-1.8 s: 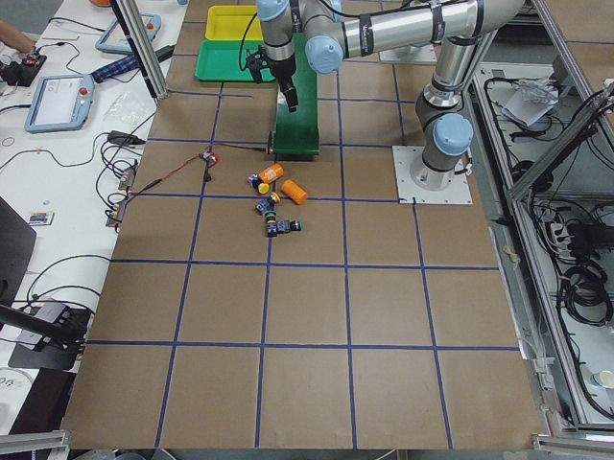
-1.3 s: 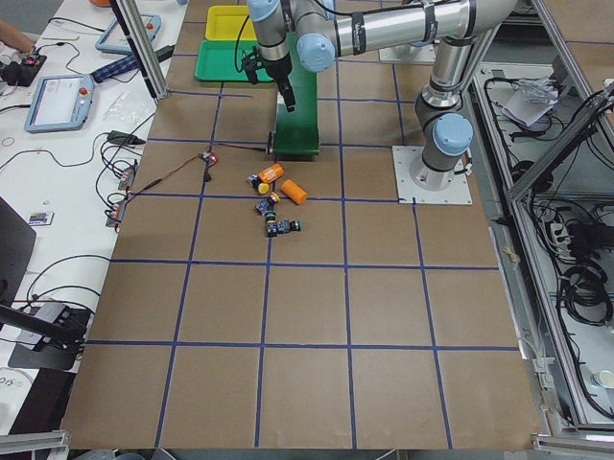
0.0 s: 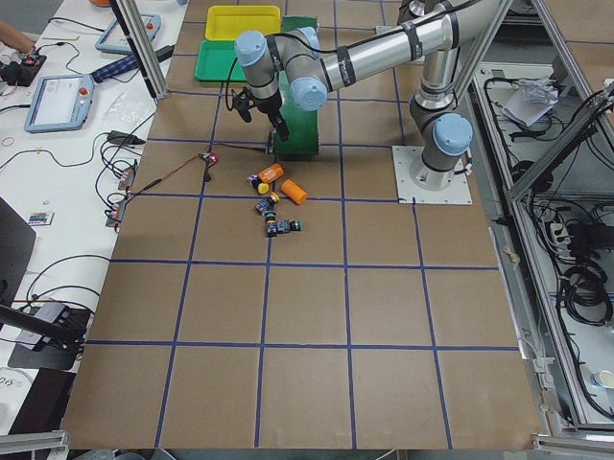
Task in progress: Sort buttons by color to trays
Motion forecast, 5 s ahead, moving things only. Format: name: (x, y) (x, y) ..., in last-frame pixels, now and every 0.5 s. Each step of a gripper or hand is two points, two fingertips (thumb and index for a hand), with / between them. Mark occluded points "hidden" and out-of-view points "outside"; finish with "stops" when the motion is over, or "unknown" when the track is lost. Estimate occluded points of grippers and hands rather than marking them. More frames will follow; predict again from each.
robot's left gripper: (285, 141)/(274, 122) (285, 140)/(274, 122) (285, 142)/(274, 124) (285, 142)/(274, 124) (285, 142)/(274, 124) (285, 142)/(274, 124) (285, 141)/(274, 123) (285, 140)/(274, 122) (285, 140)/(274, 122) (285, 108)/(280, 89) (291, 84)/(291, 65)

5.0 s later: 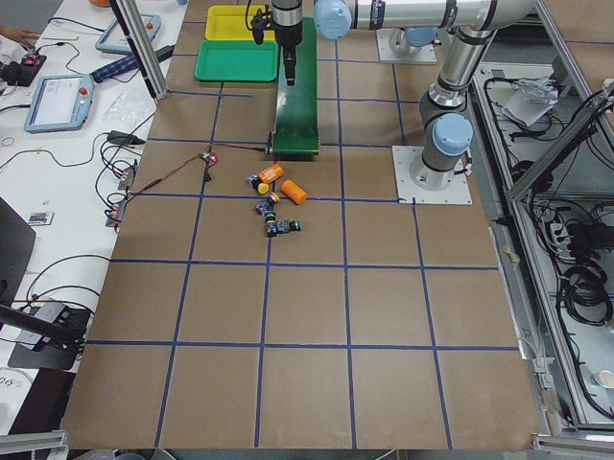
robot's left gripper: (291, 84)/(291, 64) (288, 84)/(288, 64) (288, 84)/(288, 65) (288, 84)/(288, 65) (289, 84)/(288, 65) (289, 86)/(289, 66) (274, 130)/(266, 109) (273, 164)/(258, 148) (274, 183)/(258, 169) (275, 183)/(259, 169) (277, 183)/(267, 173)

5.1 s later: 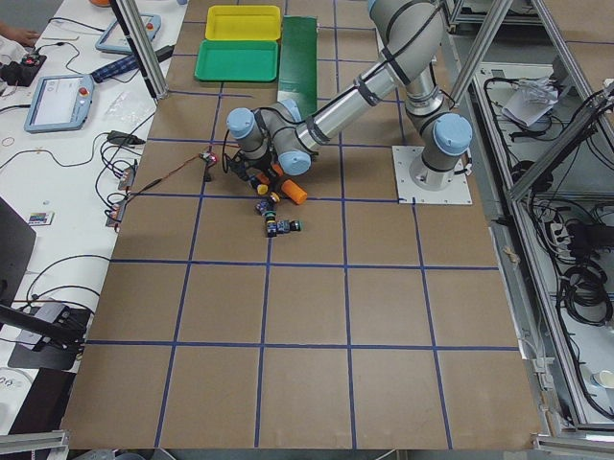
orange cylinder with white print: (270, 173) (273, 161) (276, 148) (280, 139) (286, 134) (293, 128) hidden hidden hidden hidden (295, 106)
yellow push button: (258, 185) (254, 188) (250, 191) stops
human hand: (38, 35)/(34, 46) (38, 35)/(34, 46) (38, 35)/(34, 46) (36, 35)/(31, 44) (31, 34)/(26, 41) (26, 34)/(20, 38) stops
robot's left gripper: (276, 183)/(268, 175) (272, 179)/(266, 170) (279, 158)/(271, 150) (294, 137)/(283, 132) (300, 129)/(288, 126) (299, 131)/(278, 124) (293, 157)/(278, 141) (292, 195)/(288, 173) (296, 201)/(304, 179) (290, 207)/(301, 187) (289, 202)/(297, 187)

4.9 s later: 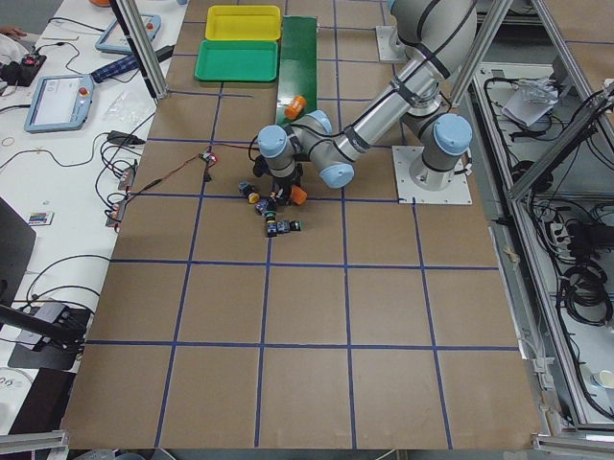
orange cylinder with white print: (295, 107) (295, 103) (296, 100) (296, 98) hidden hidden hidden hidden (297, 78) (297, 76) hidden
plain orange cylinder: (294, 192) (292, 171) (291, 151) (293, 133) (297, 123) (298, 122) (298, 118) (298, 113) (297, 109) (297, 106) hidden
yellow push button: (248, 193) (248, 193) (248, 193) (248, 193) (248, 193) (248, 193) (248, 193) (248, 193) (249, 193) (251, 190) (262, 168)
robot's left gripper: (289, 204)/(299, 186) (289, 193)/(295, 183) (284, 163)/(293, 154) (287, 132)/(299, 127) (292, 130)/(304, 126) (286, 130)/(309, 122) (265, 143)/(286, 128) (239, 173)/(259, 157) (238, 196)/(257, 180) (245, 196)/(256, 185) (250, 180)/(259, 173)

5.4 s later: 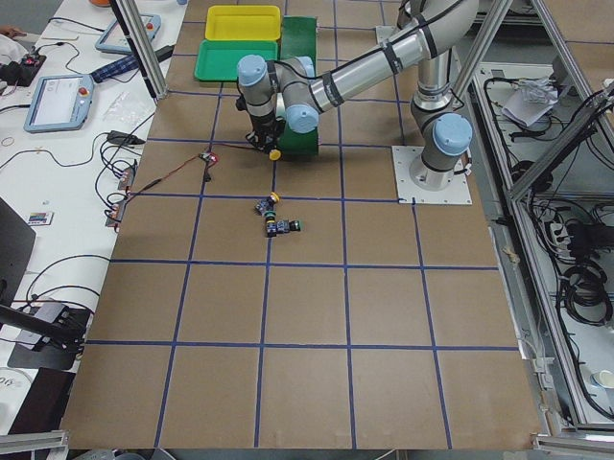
plain orange cylinder: hidden hidden hidden hidden hidden hidden (298, 78) (298, 75) (298, 73) (298, 69) (298, 66)
yellow push button: (272, 149) (289, 120) (293, 120) (295, 124) hidden hidden hidden (296, 107) (296, 104) (296, 100) (296, 96)
robot's left gripper: (269, 149)/(279, 144) (284, 121)/(294, 118) (290, 124)/(301, 121) (283, 133)/(301, 125) (268, 152)/(286, 135) (267, 184)/(272, 161) (269, 204)/(264, 183) (285, 216)/(272, 198) (284, 216)/(268, 200) (279, 214)/(267, 200) (273, 205)/(267, 195)

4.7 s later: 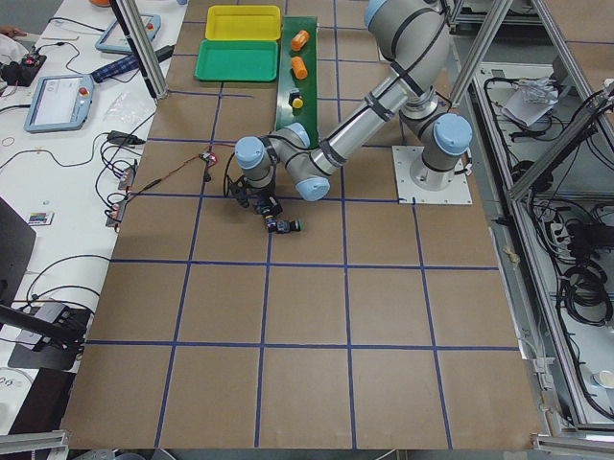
orange cylinder with white print: (299, 40) (299, 38) (300, 35) (301, 33) (301, 31) (301, 28) (301, 25) (301, 23) (302, 20) (302, 17) (302, 15)
plain orange cylinder: (298, 67) (298, 64) hidden hidden hidden hidden (299, 50) (299, 47) (299, 44) (299, 41) (299, 38)
yellow push button: (266, 203) (264, 198) (272, 176) (286, 144) (295, 125) (295, 126) (295, 126) (296, 124) (296, 124) hidden hidden
robot's left gripper: (277, 211)/(267, 198) (271, 201)/(268, 196) (278, 185)/(277, 183) (290, 151)/(290, 149) (308, 132)/(309, 131) (300, 132)/(302, 131) (297, 137)/(305, 131) (290, 136)/(310, 123) (270, 137)/(290, 122) (256, 178)/(274, 160) (254, 213)/(274, 195)

